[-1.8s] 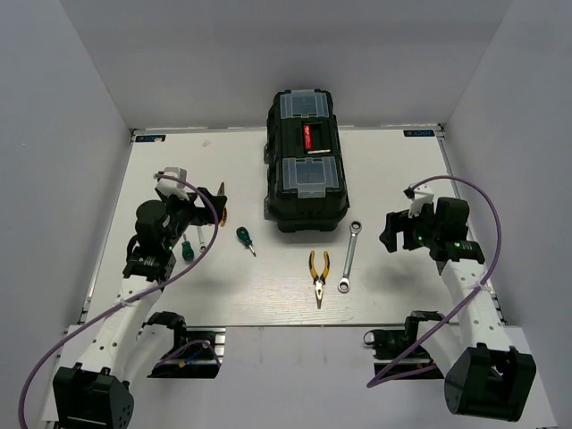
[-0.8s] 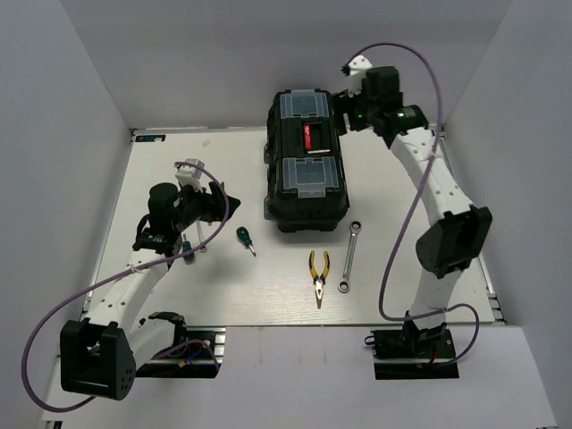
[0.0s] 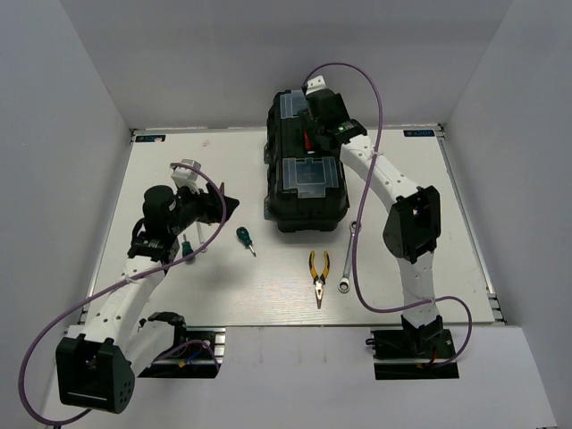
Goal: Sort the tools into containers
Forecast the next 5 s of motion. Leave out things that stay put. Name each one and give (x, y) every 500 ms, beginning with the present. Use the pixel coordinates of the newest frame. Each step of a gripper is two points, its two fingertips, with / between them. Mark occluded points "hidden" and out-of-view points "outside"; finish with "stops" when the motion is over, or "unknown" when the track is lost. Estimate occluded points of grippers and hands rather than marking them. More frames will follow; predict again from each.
robot's right gripper: (320, 132)/(343, 122) (322, 133)/(343, 125) (322, 133)/(342, 124) (322, 128)/(340, 119) (327, 128)/(334, 124) (321, 126)/(327, 121) (299, 126)/(301, 119) (276, 138)/(284, 118) (282, 142)/(298, 126) (296, 137)/(316, 127) (298, 141)/(304, 138)

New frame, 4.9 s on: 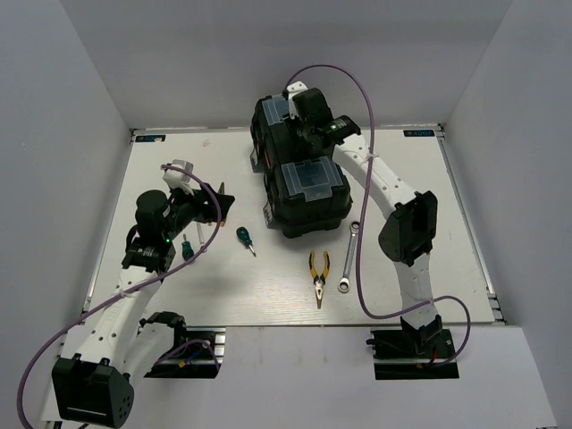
black toolbox: (301, 164) (303, 164) (308, 165) (314, 165) (320, 163) (331, 159) (335, 158) (339, 157) stops
robot's left gripper: (212, 192)/(233, 197) (220, 198)/(238, 199) (238, 188)/(253, 184) (262, 186)/(276, 181) (270, 185)/(285, 180) (274, 187)/(289, 184) (289, 187)/(301, 186) (288, 184)/(298, 184) (280, 182)/(288, 181) (272, 180)/(280, 179) (269, 179)/(277, 178)
robot's right gripper: (297, 142)/(305, 138) (299, 140)/(305, 137) (310, 138)/(316, 137) (326, 132)/(332, 131) (337, 131)/(343, 132) (354, 127)/(358, 130) (352, 128)/(356, 130) (366, 128)/(370, 130) (397, 138)/(403, 141) (406, 150)/(413, 151) (404, 154)/(427, 157)

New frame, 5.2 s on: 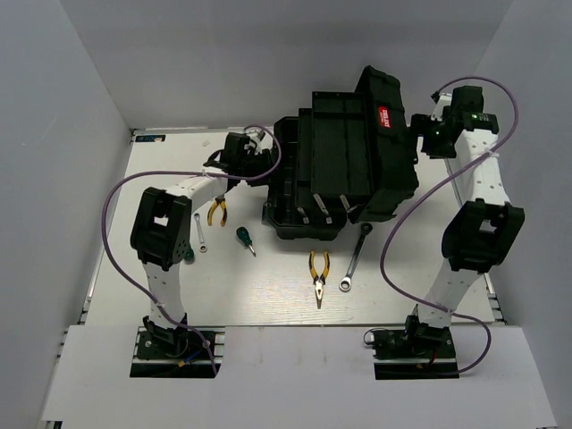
black toolbox: (342, 159) (342, 167) (343, 169) (353, 165) (359, 163) stops
robot's left gripper: (271, 181)/(279, 180) (266, 179)/(274, 177) (268, 179)/(276, 176) (280, 177)/(288, 173) (280, 183)/(297, 174) (260, 155)/(282, 151) (262, 204)/(262, 204) (235, 221)/(250, 229) (232, 225)/(249, 233) stops
robot's right gripper: (408, 153)/(433, 156) (463, 114)/(501, 116) (431, 154)/(463, 154) (405, 194)/(426, 193) (400, 207)/(424, 203) (397, 223)/(407, 220) (389, 247)/(389, 247) (377, 262)/(386, 254) (362, 284)/(376, 266) (346, 272)/(367, 259) (341, 268)/(358, 259)

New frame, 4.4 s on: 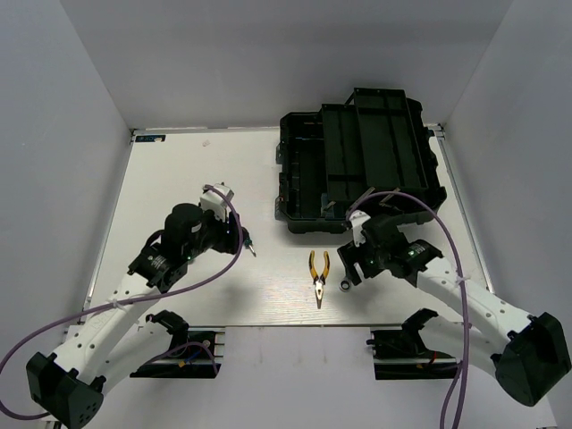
large silver wrench: (356, 256) (356, 256) (356, 256) (357, 257) (359, 259) (360, 260) (361, 262) (359, 266) (355, 272) (348, 279) (347, 281)
robot's right gripper: (347, 274)/(368, 261) (342, 268)/(359, 259) (344, 271)/(360, 262) (349, 274)/(364, 265) (356, 282)/(368, 271) (358, 281)/(369, 271) (362, 283)/(373, 273) (359, 285)/(369, 277) (351, 290)/(358, 284) (345, 296)/(352, 290) (345, 293)/(353, 286)

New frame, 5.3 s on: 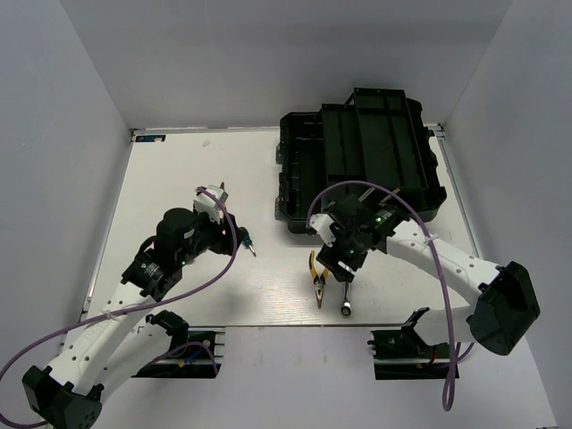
large silver wrench: (347, 281) (347, 281) (347, 281) (347, 281) (347, 281) (347, 281) (346, 285) (346, 287) (343, 279) (330, 255) (317, 217)
robot's right gripper: (338, 279)/(348, 260) (362, 279)/(350, 260) (365, 275)/(347, 261) (363, 285)/(344, 274) (357, 283)/(341, 274) (354, 284)/(343, 278) (346, 287)/(341, 285) (347, 293)/(342, 290) (345, 286)/(341, 282) (328, 260)/(326, 255) (310, 222)/(310, 217)

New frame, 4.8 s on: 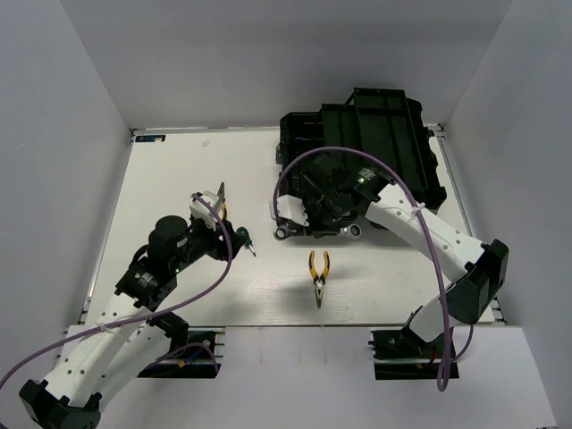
large silver wrench: (317, 232) (316, 197) (345, 155) (376, 126) (377, 140) (383, 148) (388, 149) stops
robot's left gripper: (230, 227)/(247, 236) (230, 227)/(247, 236) (229, 226)/(246, 235) (229, 226)/(246, 236) (229, 226)/(246, 235) (232, 233)/(250, 238) (210, 231)/(232, 227) (189, 234)/(207, 228) (196, 234)/(207, 231) (197, 235)/(208, 231) (202, 231)/(204, 230)
robot's right gripper: (315, 236)/(314, 230) (313, 198)/(315, 192) (335, 144)/(338, 140) (377, 121)/(382, 118) (375, 128)/(380, 127) (378, 131)/(390, 129) (372, 163)/(372, 163) (372, 193)/(372, 193) (374, 199)/(374, 199) stops

